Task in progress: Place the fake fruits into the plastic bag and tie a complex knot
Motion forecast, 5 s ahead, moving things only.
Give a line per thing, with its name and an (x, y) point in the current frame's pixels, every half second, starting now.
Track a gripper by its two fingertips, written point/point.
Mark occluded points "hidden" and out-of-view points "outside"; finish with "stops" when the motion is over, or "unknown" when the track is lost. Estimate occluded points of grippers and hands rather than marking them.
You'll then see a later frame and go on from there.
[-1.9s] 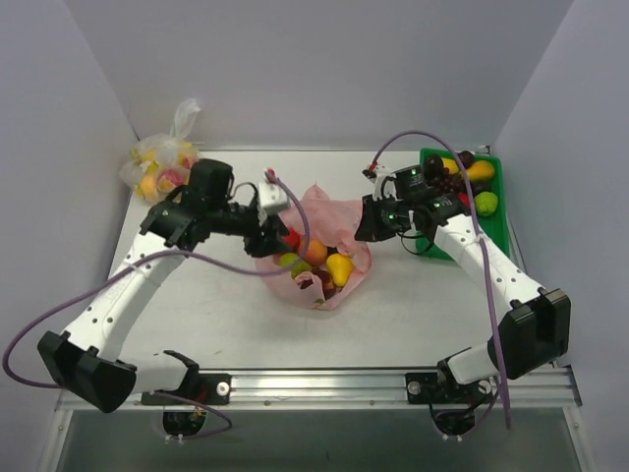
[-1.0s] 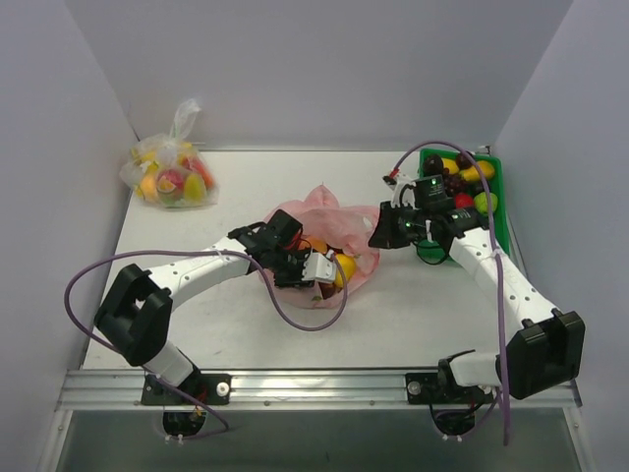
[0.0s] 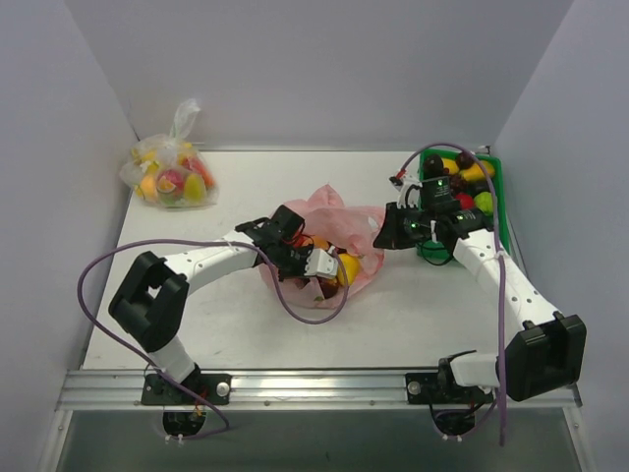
pink plastic bag: (322, 249) (340, 205) (335, 229) (331, 249) (332, 248) (332, 248) (332, 247) (330, 245) (325, 252) (321, 260) (320, 262)
yellow pear: (346, 268) hidden hidden (355, 248) hidden (358, 249) (358, 249) hidden hidden hidden hidden
dark purple fruit: (326, 285) (324, 200) (330, 227) (335, 249) hidden (335, 250) (336, 250) hidden hidden hidden hidden
robot's left gripper: (307, 277)/(307, 278) (249, 172)/(249, 172) (239, 233)/(239, 233) (206, 207)/(231, 231) (204, 221)/(231, 224) (226, 236)/(246, 226) (239, 229)/(249, 217) (241, 227)/(243, 223) (219, 194)/(219, 194) (221, 251)/(221, 251) (219, 247)/(219, 247)
robot's right gripper: (375, 244)/(377, 244) (420, 194)/(422, 194) (411, 232)/(413, 233) (408, 217)/(439, 216) (411, 209)/(444, 213) (413, 215)/(430, 218) (414, 222)/(421, 223) (415, 222)/(419, 223) (430, 204)/(432, 204) (416, 255)/(424, 254) (410, 227)/(434, 219)

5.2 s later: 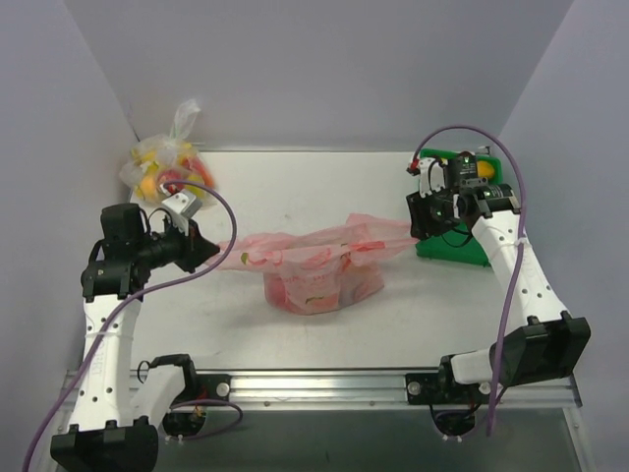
pink plastic bag: (319, 263) (317, 262) (317, 264) (307, 241) (307, 257) (308, 268) (306, 253) (308, 254) (309, 256) stops
green fruit: hidden hidden (291, 258) hidden hidden hidden (281, 245) (278, 246) (278, 246) (279, 249) hidden
dark purple fruit: hidden hidden (321, 257) hidden hidden hidden (306, 245) (306, 245) (306, 246) (307, 249) hidden
robot's left gripper: (219, 247)/(219, 247) (221, 225)/(232, 239) (231, 230)/(242, 246) (210, 197)/(210, 197) (218, 255)/(218, 255) (221, 273)/(221, 273) (201, 221)/(212, 229) (225, 173)/(243, 207) (311, 213)/(312, 251) (321, 234)/(320, 264) (311, 277)/(311, 280)
robot's right gripper: (413, 233)/(423, 229) (417, 231)/(419, 230) (416, 232)/(418, 230) (429, 208)/(431, 207) (408, 268)/(410, 266) (399, 272)/(400, 271) (414, 228)/(416, 226) (419, 239)/(421, 238) (416, 241)/(418, 239) (418, 241)/(420, 240) (420, 244)/(423, 241)

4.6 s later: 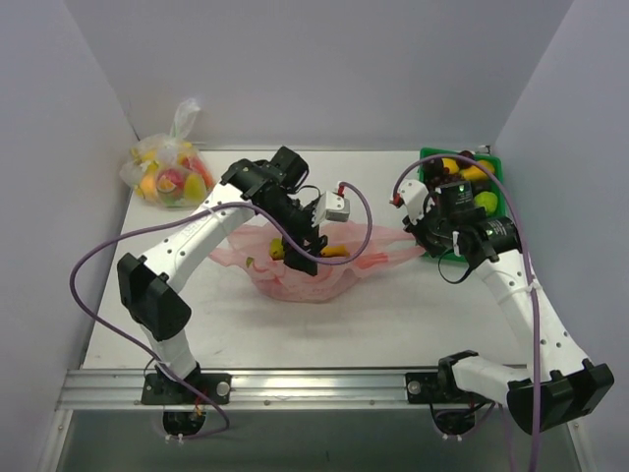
pink plastic bag: (310, 259) (310, 259) (310, 257) (311, 255) (306, 253) (303, 250) (305, 252) (317, 261) (327, 254) (326, 252) (322, 252)
yellow pear: (334, 251) hidden hidden hidden hidden hidden hidden hidden hidden hidden (341, 240)
dark purple fruit: (308, 250) hidden hidden hidden hidden hidden hidden hidden hidden hidden (322, 245)
robot's left gripper: (319, 247)/(317, 275) (309, 267)/(309, 267) (304, 249)/(304, 249) (303, 257)/(303, 257) (302, 260)/(302, 260) (300, 245)/(300, 245) (300, 254)/(300, 254) (297, 262)/(297, 262) (304, 253)/(304, 253) (304, 259)/(304, 259) (307, 258)/(307, 258)
robot's right gripper: (418, 242)/(420, 240) (412, 247)/(432, 229) (409, 259)/(437, 239) (372, 249)/(391, 223) (352, 239)/(362, 204) (354, 253)/(357, 213) (354, 220)/(354, 215) (373, 235)/(374, 234) (372, 238)/(395, 238) (363, 248)/(384, 227) (347, 257)/(356, 220)

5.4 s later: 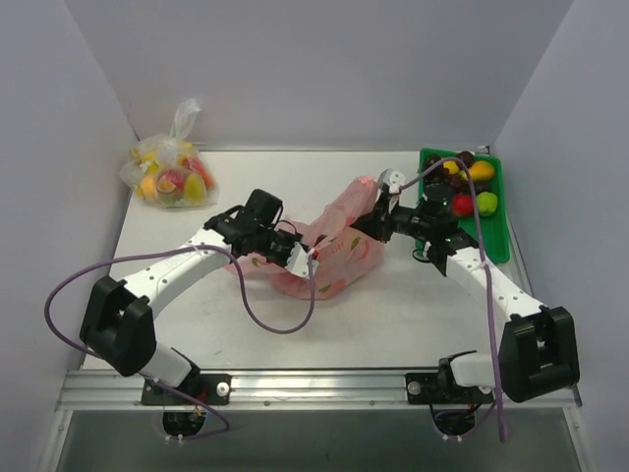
pink plastic bag: (320, 249) (332, 260) (337, 266) (338, 270) (337, 272) (337, 270) (337, 260) (336, 258) (338, 267) (338, 272) (337, 274)
robot's left gripper: (306, 256)/(306, 256) (303, 248)/(303, 248) (313, 227)/(307, 265) (331, 233)/(333, 268) (346, 257)/(346, 257) (342, 269)/(342, 269) (332, 239)/(333, 250) (249, 225)/(272, 238) (269, 255)/(290, 246) (272, 250)/(297, 233) (273, 267)/(300, 249)
robot's right gripper: (350, 222)/(351, 220) (359, 254)/(360, 253) (366, 263)/(367, 261) (370, 262)/(371, 260) (358, 281)/(376, 248) (353, 271)/(368, 239) (352, 240)/(353, 238) (360, 238)/(361, 236) (353, 252)/(354, 250) (347, 260)/(348, 258) (346, 263)/(346, 260)

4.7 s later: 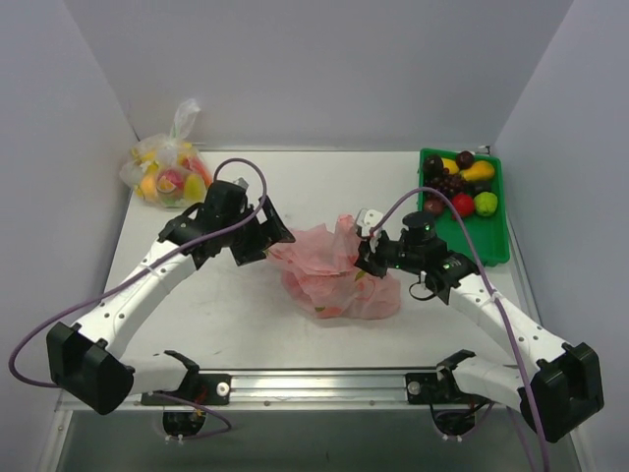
pink plastic bag: (338, 273) (337, 274) (338, 276) (340, 273) (340, 268) (337, 272) (335, 280) (334, 285) stops
robot's left gripper: (266, 255)/(293, 239) (276, 267)/(302, 247) (283, 245)/(306, 225) (298, 239)/(300, 238) (305, 235)/(305, 235) (301, 269)/(301, 270) (266, 246)/(284, 266) (265, 257)/(290, 249) (268, 268)/(295, 255) (266, 242)/(290, 234) (274, 251)/(288, 247)
robot's right gripper: (347, 260)/(348, 258) (346, 263)/(347, 261) (348, 268)/(348, 265) (350, 275)/(350, 272) (365, 247)/(367, 246) (358, 255)/(360, 254) (364, 267)/(366, 266) (357, 272)/(359, 270) (352, 284)/(353, 281) stops

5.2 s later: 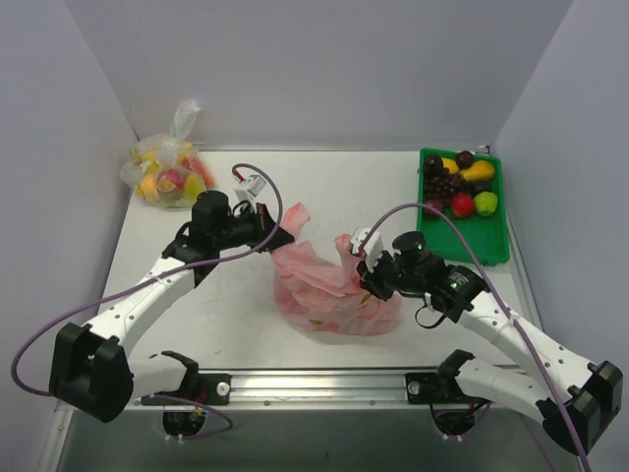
pink plastic bag: (333, 284) (337, 278) (338, 278) (328, 271) (325, 279) (324, 283) stops
robot's left gripper: (294, 238)/(294, 238) (311, 262)/(311, 262) (318, 263)/(318, 263) (315, 238)/(315, 238) (320, 257)/(320, 257) (319, 263)/(319, 263) (324, 268)/(324, 268) (331, 263)/(331, 263) (337, 265)/(337, 265) (336, 273)/(336, 273) (321, 250)/(315, 269)
robot's right gripper: (358, 282)/(359, 280) (350, 263)/(352, 261) (352, 264)/(353, 262) (352, 250)/(352, 248) (345, 273)/(349, 261) (350, 275)/(358, 257) (341, 262)/(341, 260) (338, 288)/(344, 266) (335, 285)/(340, 263) (336, 279)/(338, 270) (337, 275)/(338, 273)

